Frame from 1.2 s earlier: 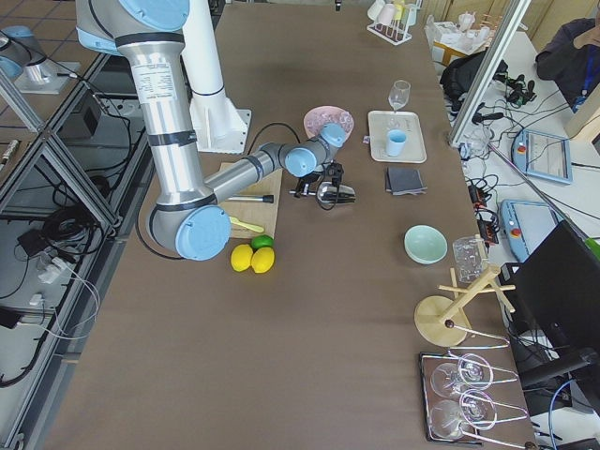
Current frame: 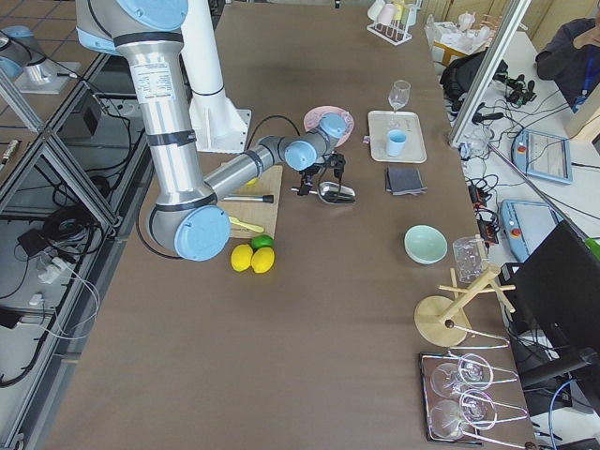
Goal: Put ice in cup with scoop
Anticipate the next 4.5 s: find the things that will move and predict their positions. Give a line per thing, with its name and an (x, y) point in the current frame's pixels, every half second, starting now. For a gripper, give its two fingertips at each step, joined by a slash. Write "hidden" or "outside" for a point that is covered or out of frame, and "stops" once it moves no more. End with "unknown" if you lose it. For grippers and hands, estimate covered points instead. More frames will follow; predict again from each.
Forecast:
robot's right gripper: (300, 175)/(299, 194) (313, 179)/(314, 198) (326, 198)/(333, 220) (321, 243)/(330, 268) (307, 301)/(311, 334) (309, 300)/(308, 335) (313, 293)/(311, 327) (312, 298)/(310, 332) stops

